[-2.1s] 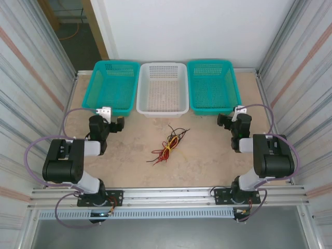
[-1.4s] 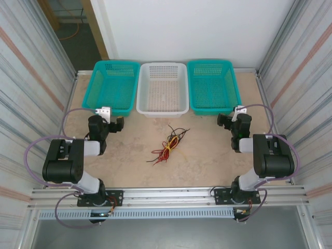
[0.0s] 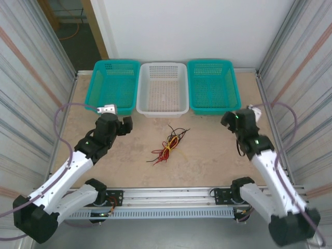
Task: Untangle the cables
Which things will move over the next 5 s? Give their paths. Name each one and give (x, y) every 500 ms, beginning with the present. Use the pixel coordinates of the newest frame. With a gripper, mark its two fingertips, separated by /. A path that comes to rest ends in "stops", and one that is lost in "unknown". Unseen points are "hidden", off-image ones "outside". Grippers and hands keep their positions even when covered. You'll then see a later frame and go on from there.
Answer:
yellow cable: (172, 146) (172, 146) (172, 146) (173, 146) (172, 145) (156, 123) (145, 119) (141, 120) (140, 118) (141, 115) (144, 111)
yellow cable: (171, 144) (171, 144) (171, 144) (171, 144) (171, 142) (154, 121) (142, 118) (139, 118) (137, 116) (136, 113) (139, 107)
red cables: (165, 150) (165, 150) (165, 150) (166, 150) (168, 149) (155, 130) (146, 128) (143, 128) (142, 126) (142, 122) (146, 116)
black cables: (174, 139) (174, 139) (174, 139) (174, 139) (173, 137) (155, 116) (143, 113) (139, 112) (136, 110) (135, 106) (139, 99)
robot's left gripper: (109, 120)/(127, 118) (124, 135)/(142, 137) (149, 140)/(165, 146) (165, 139)/(174, 143) (172, 140)/(173, 140) (149, 114)/(150, 114) (139, 119)/(140, 118) (135, 117)/(136, 117) (134, 118)/(135, 118) (131, 115)/(131, 114) (137, 108)/(137, 108)
robot's right gripper: (229, 116)/(246, 126) (197, 117)/(217, 122) (188, 126)/(207, 129) (195, 128)/(214, 132) (198, 130)/(216, 133) (183, 115)/(197, 118) (163, 111)/(168, 113) (157, 110)/(168, 116) (158, 111)/(158, 111) (169, 107)/(169, 108) (164, 114)/(164, 114)

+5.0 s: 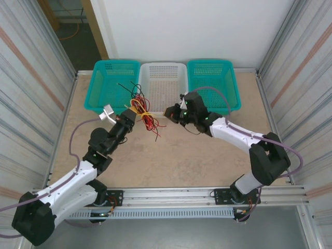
yellow cable: (144, 111) (133, 106) (126, 101) (135, 102) (153, 99) (149, 98) (139, 98) (129, 99) (144, 97) (158, 95) (159, 95)
yellow cable: (139, 107) (130, 95) (120, 90) (125, 98) (135, 101) (138, 89) (132, 77) (117, 74) (121, 84) (126, 94) (132, 87)
red cables: (146, 116) (137, 101) (129, 96) (132, 106) (142, 110) (145, 98) (140, 84) (126, 80) (130, 91) (134, 102) (139, 95)
black cables: (139, 99) (128, 86) (117, 80) (123, 90) (133, 91) (136, 78) (130, 66) (115, 65) (120, 75) (125, 85) (130, 76)
robot's left gripper: (137, 108)/(137, 108) (125, 95)/(125, 94) (114, 89)/(115, 89) (122, 99)/(123, 99) (132, 102)/(132, 102) (132, 88)/(133, 88) (129, 74)/(129, 74) (109, 71)/(110, 70) (103, 81)/(103, 80) (119, 95)/(120, 95) (127, 88)/(127, 88)
robot's right gripper: (164, 114)/(164, 114) (144, 130)/(144, 130) (138, 126)/(138, 126) (168, 92)/(168, 92) (190, 79)/(191, 80) (172, 99)/(172, 99) (137, 132)/(137, 132) (126, 138)/(127, 137) (149, 114)/(150, 114) (200, 72)/(200, 72) (209, 70)/(210, 71)

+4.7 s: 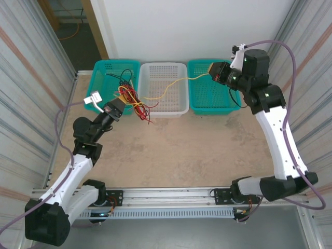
yellow cable: (164, 93) (156, 96) (146, 100) (132, 111) (148, 112) (165, 113) (178, 114) (173, 113) (168, 103) (149, 83) (159, 94)
yellow cable: (129, 95) (134, 81) (134, 69) (121, 70) (126, 91) (131, 112) (138, 130) (151, 139) (153, 141) stops
red cables: (136, 104) (141, 89) (141, 76) (130, 77) (134, 98) (137, 118) (143, 136) (155, 143) stops
black cables: (127, 86) (132, 69) (132, 56) (118, 59) (125, 81) (132, 103) (140, 124) (152, 135) stops
robot's left gripper: (125, 96)/(125, 96) (128, 80)/(128, 80) (127, 64)/(126, 64) (112, 66)/(113, 66) (107, 86)/(108, 86) (110, 105)/(111, 105) (132, 127)/(133, 127) (132, 137)/(142, 134) (133, 126)/(144, 124) (152, 114)/(162, 118) (143, 101)/(150, 103)
robot's right gripper: (211, 67)/(211, 67) (199, 84)/(199, 84) (157, 127)/(158, 127) (140, 151)/(140, 151) (203, 99)/(203, 99) (234, 80)/(235, 81) (222, 90)/(223, 90) (197, 90)/(197, 90) (193, 81)/(193, 81) (199, 70)/(199, 70) (194, 83)/(195, 83)

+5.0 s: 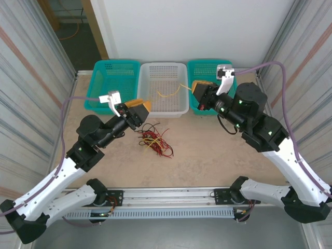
yellow cable: (159, 94) (155, 98) (143, 88) (141, 90) (141, 92) (133, 88) (116, 67) (120, 76) (107, 62) (107, 61) (114, 66)
robot's left gripper: (143, 101)/(150, 103) (151, 102)/(156, 99) (149, 98)/(150, 93) (152, 102)/(153, 96) (146, 105)/(147, 96) (148, 102)/(149, 96) (131, 86)/(131, 86) (126, 94)/(126, 94) (107, 78)/(108, 78) (108, 81)/(109, 81) (114, 89)/(115, 89)
robot's right gripper: (195, 83)/(195, 83) (177, 90)/(178, 90) (168, 98)/(169, 97) (167, 100)/(167, 100) (167, 95)/(167, 95) (161, 101)/(161, 101) (154, 111)/(163, 107) (167, 112)/(180, 108) (169, 115)/(181, 112) (173, 116)/(185, 113) (175, 119)/(186, 116)

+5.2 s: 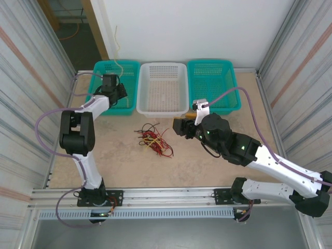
yellow cable: (121, 68) (119, 74) (119, 76) stops
yellow cable: (153, 142) (153, 142) (153, 142) (153, 142) (153, 142) (153, 141) (154, 139) (162, 144) (165, 146) stops
robot's left gripper: (120, 91)/(121, 91) (117, 98)/(123, 95) (106, 94)/(122, 87) (102, 100)/(116, 94) (122, 142)/(130, 138) (129, 140)/(137, 138) (142, 138)/(150, 137) (146, 129)/(155, 128) (147, 135)/(152, 134) (146, 162)/(150, 161) (151, 154)/(156, 151)
robot's right gripper: (175, 118)/(186, 115) (174, 119)/(185, 116) (170, 116)/(182, 113) (151, 137)/(162, 132) (145, 140)/(155, 136) (155, 133)/(155, 132) (154, 125)/(154, 125) (161, 110)/(162, 110) (164, 110)/(173, 109) (163, 132)/(173, 131) (163, 135)/(171, 134)

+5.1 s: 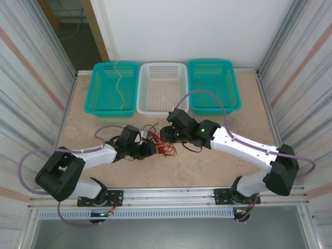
yellow cable: (165, 147) (165, 148) (159, 144) (152, 138) (152, 136) (152, 134) (150, 133) (147, 126) (145, 119) (145, 118) (148, 120)
red cables: (159, 143) (161, 144) (161, 148) (155, 148) stops
robot's left gripper: (153, 154)/(157, 152) (156, 151)/(157, 151) (155, 142)/(155, 142) (151, 139)/(151, 139) (148, 136)/(149, 136) (150, 137)/(150, 137) (149, 131)/(150, 131) (144, 126)/(144, 126) (146, 129)/(146, 129) (137, 123)/(138, 123) (140, 128)/(140, 129)
robot's right gripper: (163, 135)/(171, 134) (161, 135)/(168, 135) (159, 136)/(170, 135) (153, 140)/(166, 137) (157, 143)/(169, 142) (156, 139)/(169, 138) (155, 138)/(167, 138) (159, 139)/(172, 140) (151, 131)/(165, 130) (163, 142)/(177, 142) (156, 111)/(171, 111)

